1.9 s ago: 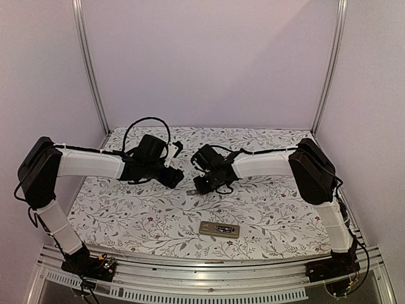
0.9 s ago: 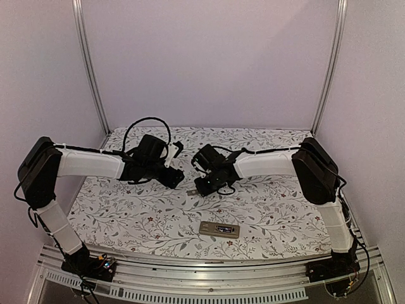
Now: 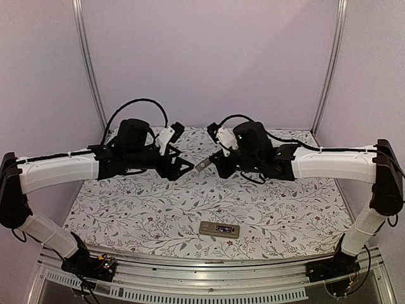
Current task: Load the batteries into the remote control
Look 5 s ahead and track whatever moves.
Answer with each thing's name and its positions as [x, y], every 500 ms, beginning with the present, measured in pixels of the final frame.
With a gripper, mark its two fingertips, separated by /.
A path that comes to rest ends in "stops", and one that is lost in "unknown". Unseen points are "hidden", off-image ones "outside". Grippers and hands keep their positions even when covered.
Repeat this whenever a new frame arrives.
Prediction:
small grey battery cover: [203, 165] [202, 155] [203, 154] hidden [204, 177] [206, 181] [208, 185] [211, 189] [220, 184] [229, 180] [238, 175]
robot's left gripper: [180, 154]/[193, 167] [194, 155]/[200, 161] [200, 160]/[200, 160] [200, 164]/[200, 164] [195, 174]/[195, 174] [202, 186]/[202, 186] [203, 187]/[203, 187] [202, 186]/[202, 187] [202, 183]/[202, 188] [208, 173]/[216, 201] [208, 220]/[206, 247]
robot's right gripper: [211, 159]/[211, 159] [209, 149]/[209, 149] [209, 147]/[210, 147] [216, 145]/[224, 133] [221, 164]/[226, 151] [211, 188]/[216, 169] [206, 197]/[207, 180] [207, 195]/[207, 186] [206, 194]/[207, 186] [220, 187]/[222, 181] [240, 180]/[243, 175]

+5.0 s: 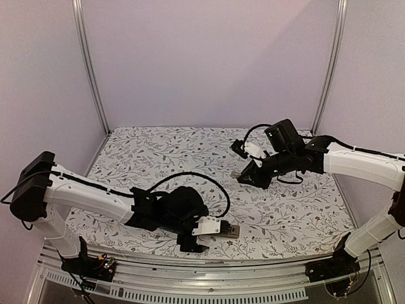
grey remote control: [220, 230] [220, 230] [220, 230] [216, 234] [213, 236] stops
small grey battery cover: [237, 175] [240, 175] [240, 175] [240, 176] [236, 197] [225, 222] [219, 233] stops
robot's left gripper: [210, 218]/[207, 246] [208, 214]/[208, 236] [206, 222]/[207, 236] [201, 230]/[201, 243] [194, 224]/[194, 247] [175, 206]/[183, 223] [173, 226]/[180, 242] [179, 232]/[184, 249] [183, 238]/[186, 252] [186, 238]/[189, 251] [187, 239]/[189, 251]
robot's right gripper: [239, 180]/[242, 175] [243, 181]/[246, 176] [243, 180]/[246, 176] [243, 180]/[245, 175] [241, 195]/[243, 189] [232, 231]/[232, 225] [222, 239]/[222, 233] [221, 237]/[220, 231] stops

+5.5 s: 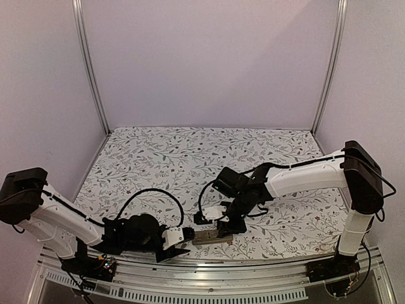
robot's right gripper: [220, 236]/[219, 230] [219, 236]/[218, 231] [218, 236]/[217, 231] [217, 237]/[217, 232] [215, 239]/[216, 231] [213, 240]/[214, 229] [212, 203]/[218, 196] [227, 223]/[233, 221] [226, 231]/[232, 230] [226, 233]/[230, 233] [226, 235]/[227, 235]

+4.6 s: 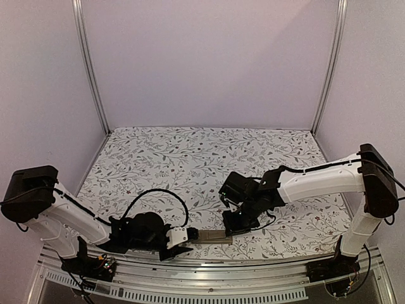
grey remote control: [212, 237] [212, 237] [212, 237] [212, 237] [212, 237] [212, 237] [212, 237] [212, 237] [210, 237] [210, 229] [213, 226]
small grey battery cover: [217, 234] [217, 234] [217, 234] [217, 234] [217, 234] [217, 234] [217, 234] [213, 235] [205, 236] [197, 254] [194, 264]
robot's left gripper: [190, 240]/[192, 249] [191, 240]/[192, 250] [191, 240]/[192, 250] [190, 240]/[192, 250] [191, 238]/[192, 248] [191, 237]/[192, 247] [190, 235]/[192, 246] [156, 190]/[174, 214] [151, 186]/[169, 209] [163, 183]/[179, 210] [165, 188]/[180, 214]
robot's right gripper: [227, 234]/[229, 233] [226, 235]/[227, 235] [225, 236]/[227, 236] [222, 234]/[227, 233] [219, 227]/[219, 227] [221, 236]/[221, 236] [211, 232]/[218, 228] [211, 245]/[219, 222] [216, 243]/[217, 235] [213, 227]/[215, 216] [217, 229]/[220, 218]

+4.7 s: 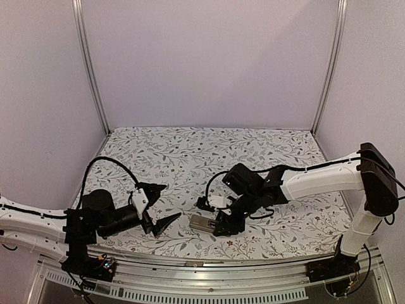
robot's left gripper: [165, 187]/[180, 213] [165, 189]/[180, 215] [161, 186]/[178, 211] [152, 182]/[171, 202] [161, 170]/[181, 193] [161, 130]/[178, 147] [154, 148]/[168, 165] [152, 177]/[168, 188] [145, 182]/[164, 189] [138, 177]/[157, 182] [140, 178]/[159, 183]
robot's right gripper: [215, 232]/[217, 222] [218, 234]/[222, 220] [212, 224]/[219, 200] [204, 190]/[216, 171] [220, 195]/[237, 187] [228, 172]/[249, 169] [220, 169]/[241, 172] [203, 227]/[222, 225] [169, 241]/[183, 240] [176, 265]/[187, 264] [177, 263]/[186, 263]

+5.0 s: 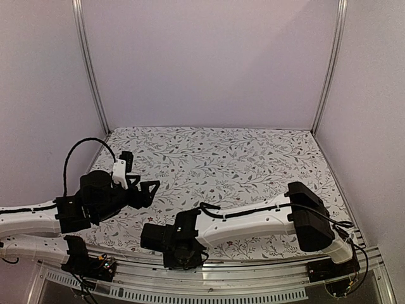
robot's left gripper: [140, 178]/[159, 183] [142, 178]/[160, 184] [142, 179]/[160, 184] [142, 178]/[160, 184] [143, 177]/[161, 184] [152, 168]/[169, 190] [181, 160]/[191, 197] [191, 166]/[196, 191] [192, 170]/[196, 184] [191, 171]/[194, 184] [192, 174]/[194, 183]
robot's right gripper: [176, 264]/[186, 263] [185, 264]/[193, 263] [186, 263]/[186, 263] [182, 256]/[182, 256] [189, 240]/[189, 240] [204, 168]/[204, 168] [194, 178]/[194, 178] [192, 182]/[192, 182] [191, 181]/[191, 181] [192, 180]/[192, 180] [192, 181]/[193, 177]

